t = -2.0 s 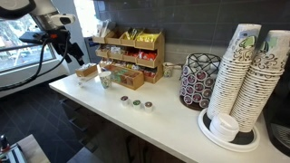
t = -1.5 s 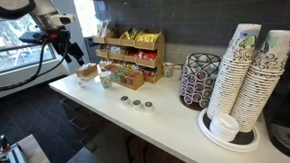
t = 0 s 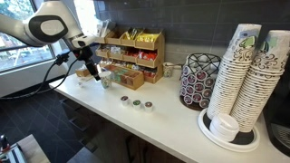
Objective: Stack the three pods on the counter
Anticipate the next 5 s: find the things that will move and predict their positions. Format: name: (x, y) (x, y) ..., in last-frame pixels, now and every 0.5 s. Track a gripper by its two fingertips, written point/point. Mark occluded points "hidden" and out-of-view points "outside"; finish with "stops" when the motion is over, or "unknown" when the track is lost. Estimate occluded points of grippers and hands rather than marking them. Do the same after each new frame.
purple-lidded coffee pod: (125, 101) (125, 101) (125, 101) (125, 101) (125, 100) (127, 99) (128, 96) (133, 91) (137, 94) (136, 96) (135, 97)
gripper: (99, 80)/(98, 74) (103, 92)/(106, 85) (112, 97)/(116, 89) (119, 100)/(123, 91) (123, 101)/(126, 96) (124, 104)/(127, 96) (126, 99)/(128, 94) (133, 91)/(135, 86) (136, 97)/(138, 91) (134, 101)/(137, 95) (133, 100)/(136, 94)

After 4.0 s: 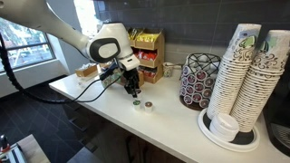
gripper: (136, 97)/(138, 91) (134, 101)/(137, 95) (133, 100)/(136, 94) (132, 102)/(135, 96) (132, 101)/(136, 95) (134, 101)/(137, 95) (135, 101)/(138, 95) (135, 102)/(138, 95) (135, 103)/(140, 92) (138, 103)/(144, 93) (139, 103)/(145, 93)

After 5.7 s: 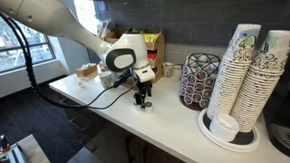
brown-lidded coffee pod: (149, 107) (149, 107) (149, 106) (154, 104) (154, 94) (145, 91) (138, 92) stops
gripper: (144, 108)/(150, 97) (147, 111)/(152, 100) (151, 110)/(154, 103) (156, 106)/(158, 100) (157, 95)/(159, 89) (147, 94)/(148, 87) (140, 94)/(140, 87) stops

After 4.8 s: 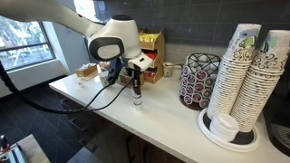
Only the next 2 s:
gripper: (139, 95)/(139, 88) (139, 95)/(139, 88) (140, 93)/(138, 81) (141, 85)/(136, 73) (140, 79)/(132, 69)

